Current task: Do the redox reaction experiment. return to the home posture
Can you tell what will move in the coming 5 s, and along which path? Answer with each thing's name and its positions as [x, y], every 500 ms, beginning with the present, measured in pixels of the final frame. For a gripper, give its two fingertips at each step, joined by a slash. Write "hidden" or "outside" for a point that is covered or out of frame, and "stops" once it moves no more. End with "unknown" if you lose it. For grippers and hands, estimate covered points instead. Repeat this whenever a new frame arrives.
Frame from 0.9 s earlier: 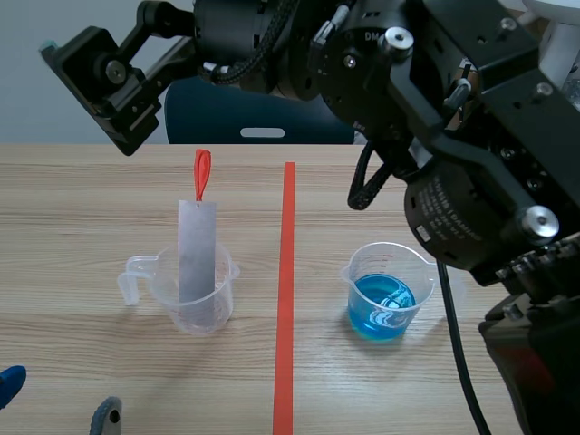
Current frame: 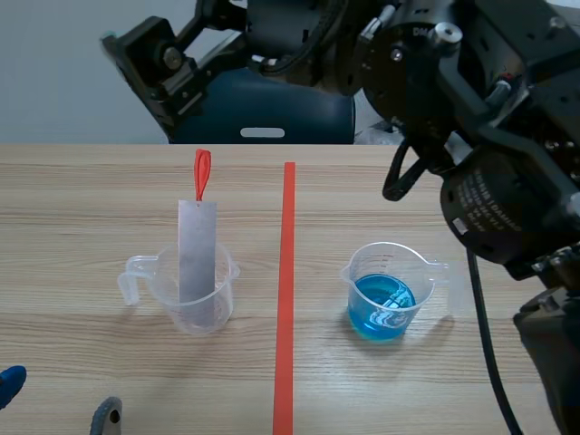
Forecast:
robot's left gripper: [18, 380]/[99, 405] outside outside/[50, 250] outside/[83, 227] outside/[74, 244] outside/[76, 275] outside/[64, 277] outside/[49, 288] stops
robot's right gripper: [114, 36]/outside [298, 55]/[380, 8] [419, 53]/outside [506, 98]/outside [535, 116]/outside [539, 164]/outside [535, 259]/outside [510, 281]/outside [507, 260]/outside [482, 266]/[574, 149] [481, 268]/[571, 150]

